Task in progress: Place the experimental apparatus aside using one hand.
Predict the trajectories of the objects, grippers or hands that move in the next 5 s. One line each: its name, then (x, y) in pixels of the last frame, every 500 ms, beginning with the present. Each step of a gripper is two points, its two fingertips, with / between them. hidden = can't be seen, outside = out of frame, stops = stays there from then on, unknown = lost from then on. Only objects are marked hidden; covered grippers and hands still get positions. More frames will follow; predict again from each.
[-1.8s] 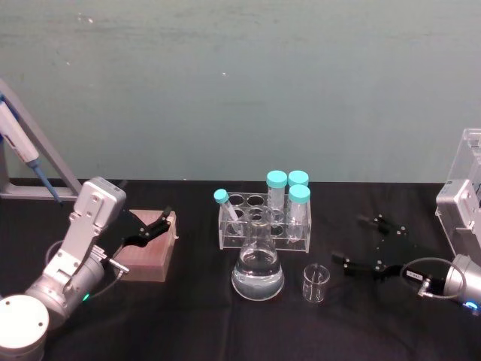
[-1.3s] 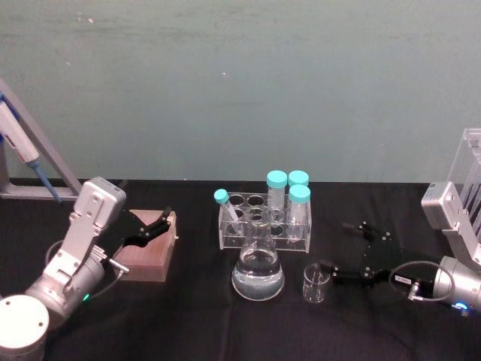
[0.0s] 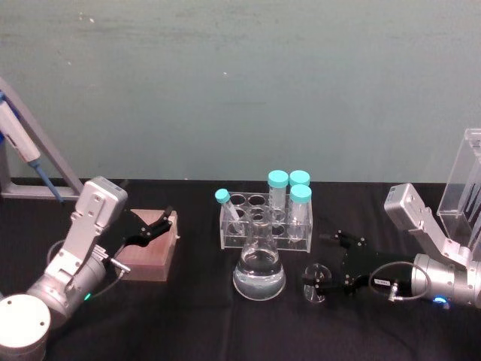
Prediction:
robot's right gripper: (308, 279)/(325, 242) (306, 284)/(322, 247) (305, 287)/(320, 250) (303, 289)/(318, 252) (304, 292)/(319, 255) (304, 294)/(319, 256) (304, 293)/(319, 256) (304, 290)/(317, 259) (307, 284)/(314, 264) stops

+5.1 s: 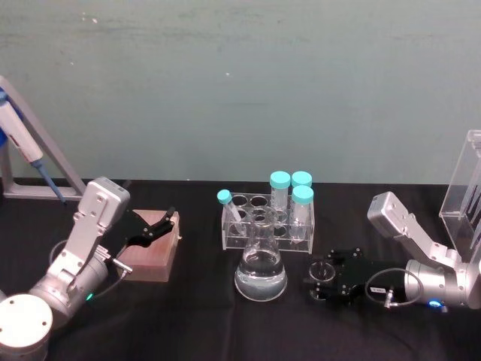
small glass beaker: (321, 281) (330, 269) (349, 250) (361, 235) (370, 226) (381, 219) (392, 217) (400, 214) (402, 210) (402, 204) (402, 205)
robot's right gripper: (308, 283)/(316, 263) (316, 269)/(327, 250) (336, 246)/(349, 230) (347, 230)/(362, 216) (358, 218)/(375, 206) (369, 211)/(388, 201) (382, 209)/(402, 200) (389, 204)/(410, 196) (392, 200)/(412, 193) (394, 198)/(415, 191) (396, 200)/(417, 193)

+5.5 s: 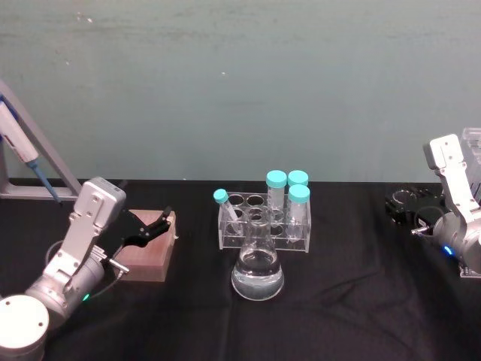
robot's right gripper: (394, 202)/(415, 195) (394, 203)/(415, 195) (394, 203)/(415, 196) (388, 205)/(422, 194) (386, 206)/(424, 193) (385, 206)/(424, 192) (384, 202)/(423, 187) (374, 198)/(412, 180) (364, 200)/(402, 179) (356, 212)/(392, 187) (344, 224)/(376, 196)

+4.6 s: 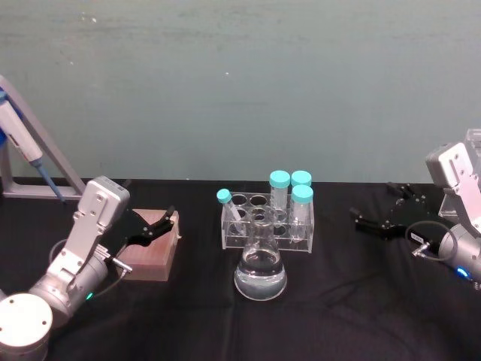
robot's right gripper: (355, 214)/(390, 190) (341, 226)/(372, 198) (330, 234)/(358, 203) (317, 235)/(343, 201) (303, 238)/(326, 203) (294, 242)/(315, 205) (287, 243)/(306, 206) (279, 245)/(296, 208) (273, 245)/(290, 207) (265, 247)/(281, 208) (259, 245)/(275, 207)

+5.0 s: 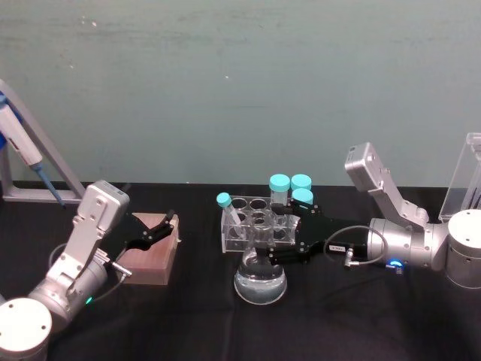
conical glass flask with liquid: (260, 265) (259, 265) (259, 265) (259, 265) (259, 265) (259, 263) (260, 261) (262, 260) (265, 260) (269, 258) (279, 256)
robot's right gripper: (259, 245)/(275, 207) (253, 246)/(269, 208) (250, 246)/(266, 209) (249, 248)/(265, 212) (248, 248)/(264, 213) (248, 248)/(264, 213) (251, 241)/(260, 220) (252, 238)/(260, 222) (255, 238)/(263, 222) (260, 236)/(268, 220) (271, 234)/(278, 218)

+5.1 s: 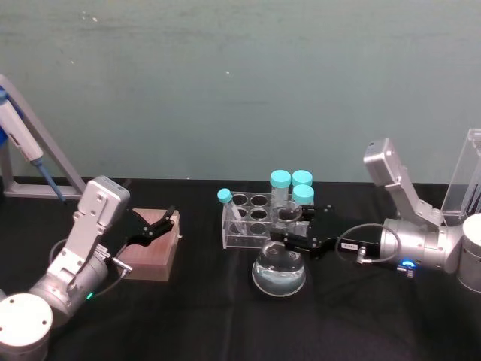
conical glass flask with liquid: (281, 256) (301, 254) (318, 252) (333, 252) (353, 250) (370, 249) (382, 248) (390, 245) (400, 240) (413, 236) (416, 235)
robot's right gripper: (273, 234)/(281, 218) (297, 231)/(305, 216) (313, 229)/(322, 214) (329, 230)/(338, 215) (349, 227)/(361, 214) (367, 223)/(380, 211) (379, 225)/(393, 214) (386, 219)/(402, 210) (397, 214)/(414, 206) (411, 209)/(429, 202) (414, 210)/(432, 203)

